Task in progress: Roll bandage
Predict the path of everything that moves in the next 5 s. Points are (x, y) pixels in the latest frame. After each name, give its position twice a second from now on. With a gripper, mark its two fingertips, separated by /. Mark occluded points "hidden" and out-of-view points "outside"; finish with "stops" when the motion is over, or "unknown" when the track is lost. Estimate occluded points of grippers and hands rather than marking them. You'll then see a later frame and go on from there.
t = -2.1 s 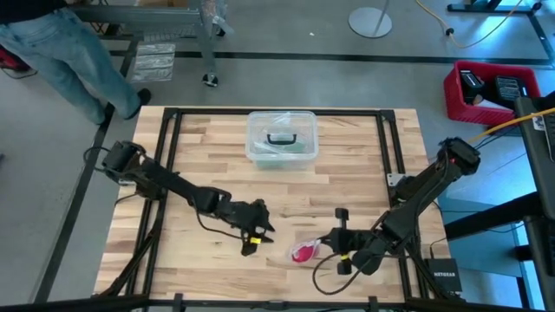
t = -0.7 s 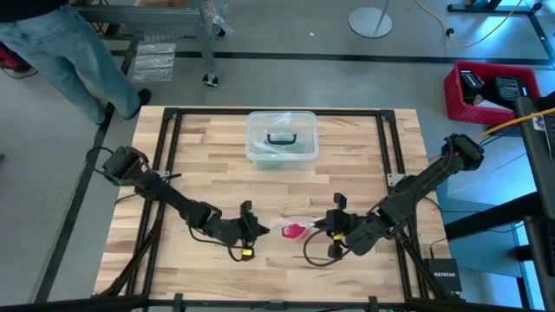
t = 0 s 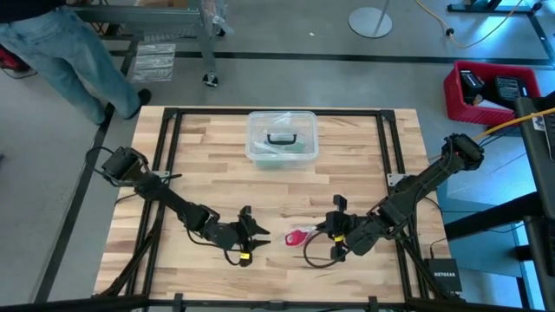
pink bandage in clear bag: (297, 237) (293, 234) (289, 231) (287, 228) (284, 242) (282, 249) stops
robot's left gripper: (270, 234)/(270, 242) (280, 233)/(281, 245) (285, 235)/(286, 236) (273, 240)/(273, 242) (268, 234)/(268, 242) stops
robot's right gripper: (314, 227)/(314, 227) (313, 226)/(313, 226) (313, 225)/(313, 225) (313, 225)/(313, 225) (317, 227)/(317, 222) (316, 266)/(314, 255) (302, 267)/(299, 260) (302, 264)/(297, 258) (296, 261)/(291, 255) (300, 281)/(296, 271) (296, 281)/(292, 272)

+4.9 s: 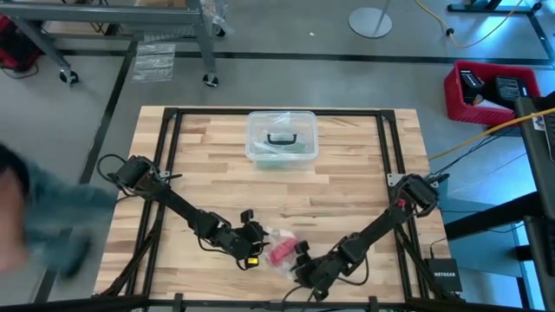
robot's left gripper: (269, 234)/(270, 242) (270, 235)/(270, 243) (270, 238)/(270, 247) (274, 243)/(272, 252) (271, 247)/(269, 256) (274, 244)/(273, 247) (275, 243)/(275, 243) (277, 237)/(277, 238) (277, 238)/(277, 238) (276, 236)/(276, 239) (284, 229)/(284, 239)
robot's right gripper: (295, 281)/(291, 271) (297, 276)/(295, 270) (294, 271)/(294, 271) (285, 260)/(285, 260) (282, 255)/(282, 255) (281, 258)/(281, 257) (301, 251)/(300, 237) (290, 243)/(291, 231) (286, 237)/(286, 236) stops

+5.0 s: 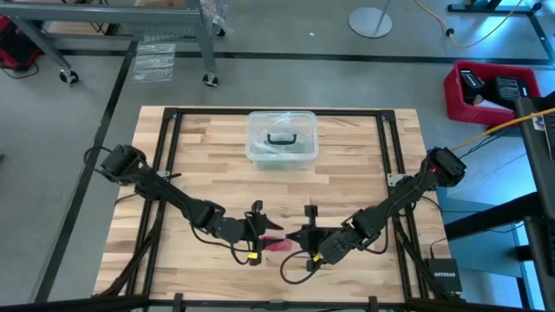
pink bandage in clear bag: (277, 244) (277, 242) (277, 243) (277, 243) (290, 237) (288, 237) (287, 237) (288, 239) (289, 240) (291, 236) (294, 237)
robot's left gripper: (284, 229)/(284, 239) (285, 232)/(285, 240) (284, 233)/(284, 235) (283, 235)/(282, 236) (281, 236)/(281, 237) (274, 239)/(274, 240) (275, 240)/(275, 241) (276, 240)/(276, 242) (276, 240)/(276, 242) (272, 244)/(272, 246) (270, 243)/(270, 247)
robot's right gripper: (287, 235)/(287, 235) (285, 233)/(285, 233) (285, 233)/(285, 233) (285, 233)/(286, 233) (290, 229)/(290, 229) (300, 215)/(300, 215) (307, 230)/(307, 222) (291, 242)/(289, 230) (286, 232)/(286, 231) (292, 222)/(292, 222) (297, 226)/(297, 222)

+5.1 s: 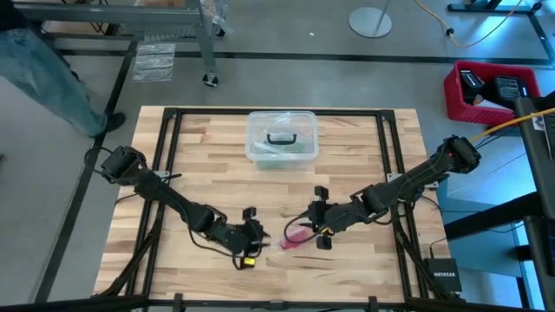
pink bandage in clear bag: (295, 237) (285, 226) stops
robot's left gripper: (271, 238)/(271, 244) (266, 176)/(268, 187) (255, 134)/(259, 142) (245, 130)/(250, 137) (237, 128)/(241, 132) (241, 133)/(244, 136) (245, 135)/(249, 138) (245, 135)/(249, 139) (245, 133)/(248, 137) (246, 136)/(249, 140) (241, 134)/(245, 138)
robot's right gripper: (299, 224)/(300, 218) (306, 193)/(307, 180) (321, 133)/(326, 122) (319, 135)/(325, 126) (319, 127)/(325, 123) (315, 133)/(321, 131) (314, 136)/(319, 133) (310, 138)/(314, 135) (312, 136)/(316, 134) (312, 136)/(316, 133) (309, 142)/(314, 139)

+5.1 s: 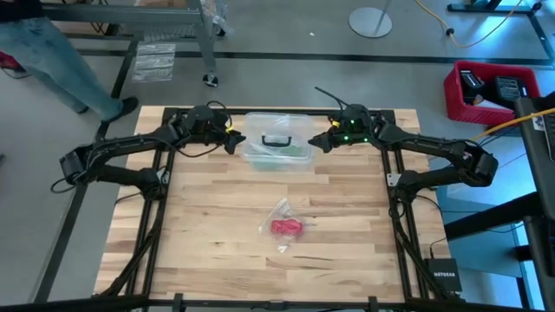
robot's left gripper: (242, 135)/(246, 139) (245, 137)/(249, 141) (246, 137)/(249, 142) (246, 138)/(250, 143) (246, 138)/(250, 143) (248, 139)/(251, 144) (248, 138)/(250, 144) (232, 139)/(236, 144) (238, 143)/(241, 146) (238, 145)/(242, 147) (245, 146)/(247, 149)
robot's right gripper: (309, 142)/(314, 139) (308, 141)/(314, 139) (309, 140)/(315, 136) (306, 141)/(313, 137) (306, 134)/(312, 130) (300, 135)/(304, 130) (293, 144)/(296, 133) (308, 145)/(312, 133) (305, 148)/(309, 137) (302, 147)/(306, 136) (298, 151)/(301, 139)

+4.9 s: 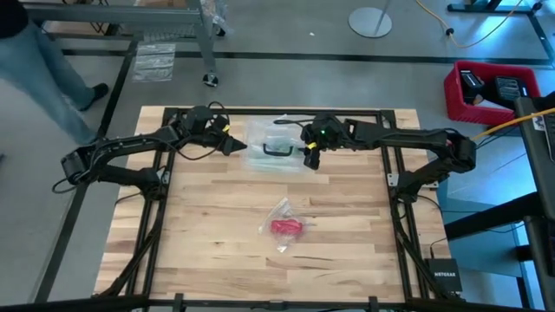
clear lid with black handle: (279, 146) (279, 146) (290, 145) (291, 145) (291, 145) (294, 146) stops
robot's left gripper: (245, 146)/(247, 149) (244, 146)/(245, 148) (245, 148)/(245, 148) (246, 147)/(246, 147) (251, 145)/(251, 146) (248, 146)/(248, 146) (248, 146)/(248, 146) (249, 149)/(249, 149) (251, 157)/(251, 157) stops
robot's right gripper: (298, 151)/(302, 139) (290, 149)/(294, 138) (290, 149)/(293, 138) (296, 142)/(299, 130) (283, 148)/(286, 136) (296, 151)/(299, 140) (303, 149)/(307, 137) (309, 183)/(308, 170) (310, 199)/(309, 186) (329, 185)/(331, 171) (319, 183)/(320, 171)

